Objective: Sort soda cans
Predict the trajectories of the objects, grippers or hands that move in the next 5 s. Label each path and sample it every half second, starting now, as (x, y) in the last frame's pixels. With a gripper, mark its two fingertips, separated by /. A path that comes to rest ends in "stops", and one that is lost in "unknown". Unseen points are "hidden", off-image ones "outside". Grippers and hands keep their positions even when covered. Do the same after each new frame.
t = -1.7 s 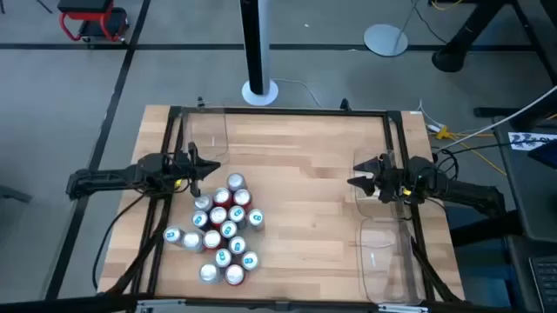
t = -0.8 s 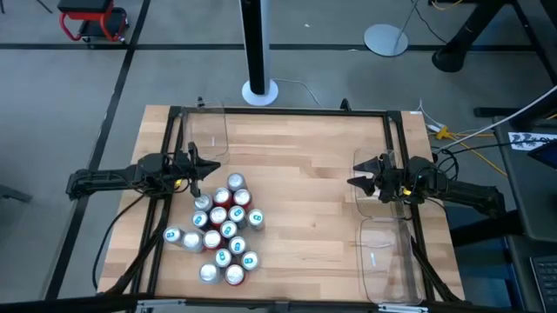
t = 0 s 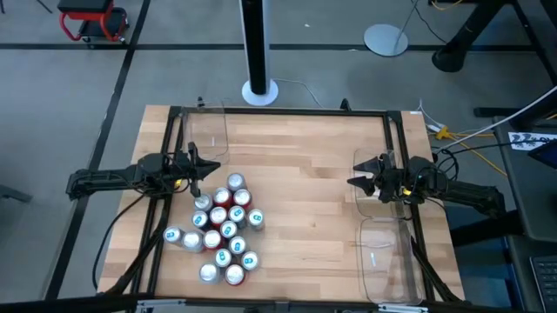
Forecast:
robot's left gripper: (221, 165)/(221, 165) (221, 165)/(221, 165) (221, 165)/(221, 165) (220, 160)/(220, 161) (214, 153)/(214, 154) (211, 151)/(211, 152) (212, 152)/(212, 152) (215, 154)/(215, 155) stops
robot's right gripper: (347, 182)/(352, 170) (348, 182)/(354, 168) (352, 171)/(362, 157) (348, 164)/(353, 147) (348, 163)/(354, 141) (348, 157)/(354, 134) (362, 148)/(364, 125) (364, 178)/(355, 158) (361, 183)/(349, 165) (363, 181)/(351, 164) (369, 167)/(364, 147)

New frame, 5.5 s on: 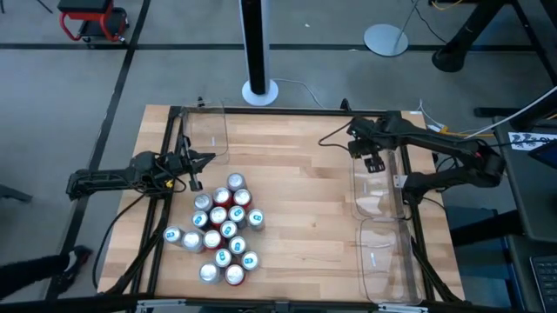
clear plastic bin: (375, 184) (374, 182) (372, 173) (372, 153) (373, 147) (373, 141) stops
robot's right gripper: (365, 160)/(361, 144) (360, 155)/(358, 151) (354, 142)/(354, 141) (357, 117)/(356, 116) (356, 114)/(356, 113) (359, 113)/(358, 105) (360, 113)/(357, 102) (367, 157)/(361, 146) (371, 198)/(365, 186) (374, 224)/(369, 212) (366, 229)/(361, 217)

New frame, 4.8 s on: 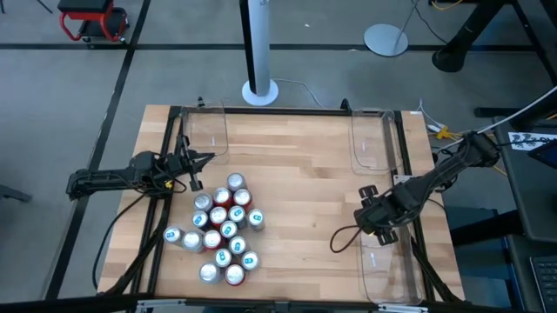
clear plastic bin: (386, 259) (378, 256) (369, 254) (358, 245) (337, 219) (320, 191) (310, 169) (301, 152) (299, 148) stops
robot's right gripper: (371, 228)/(366, 215) (364, 224)/(361, 217) (354, 217)/(353, 216) (335, 206)/(335, 205) (316, 183)/(315, 182) (306, 145)/(305, 144) (308, 116)/(308, 115) (301, 114)/(301, 113) (299, 112)/(299, 110) (301, 109)/(300, 106) (301, 116)/(300, 111)

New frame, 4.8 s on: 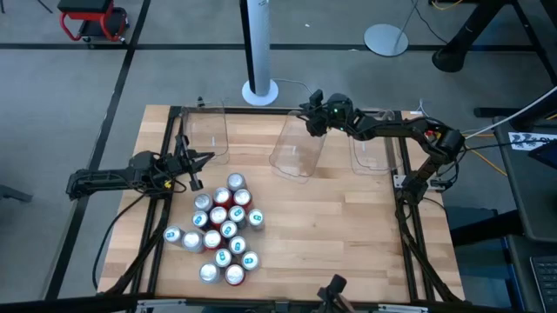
clear plastic bin: (298, 146) (298, 146) (298, 146) (298, 146) (296, 136) (292, 131) stops
robot's left gripper: (215, 154)/(215, 155) (215, 154)/(215, 155) (215, 154)/(215, 155) (215, 154)/(215, 155) (215, 154)/(215, 155) (215, 154)/(215, 155) (215, 154)/(215, 154) (220, 130)/(224, 140) (243, 124)/(247, 133) (228, 136)/(232, 144) (216, 142)/(219, 149)
robot's right gripper: (301, 110)/(300, 106) (307, 159)/(304, 154) (302, 197)/(300, 196) (303, 182)/(302, 182) (315, 162)/(315, 162) (312, 159)/(311, 159) (311, 164)/(311, 164) (315, 164)/(315, 164) stops

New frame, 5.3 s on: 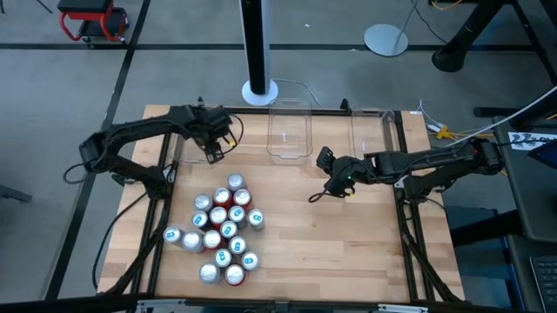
robot's left gripper: (212, 138)/(216, 146) (216, 140)/(220, 149) (232, 162)/(233, 172) (233, 169)/(233, 179) stops
robot's right gripper: (318, 165)/(318, 165) (313, 164)/(313, 164) (298, 180)/(297, 178) (275, 209)/(264, 195) (265, 218)/(254, 202) (259, 224)/(249, 208) (258, 226)/(247, 205) (257, 226)/(248, 207) (258, 230)/(249, 210) stops

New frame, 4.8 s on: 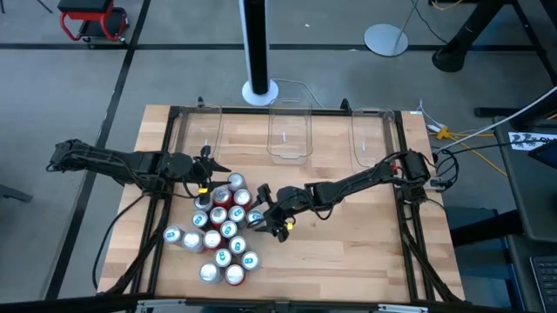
silver soda can with blue sticker: (255, 219) (255, 218) (254, 218) (264, 204) (275, 190) (285, 172) (296, 140) (306, 114) (302, 114) stops
robot's right gripper: (255, 230)/(246, 211) (257, 228)/(249, 209) (255, 231)/(247, 212) (254, 228)/(247, 215) (263, 213)/(256, 199) (283, 173)/(279, 159) (296, 132)/(294, 117) (300, 118)/(302, 104) stops

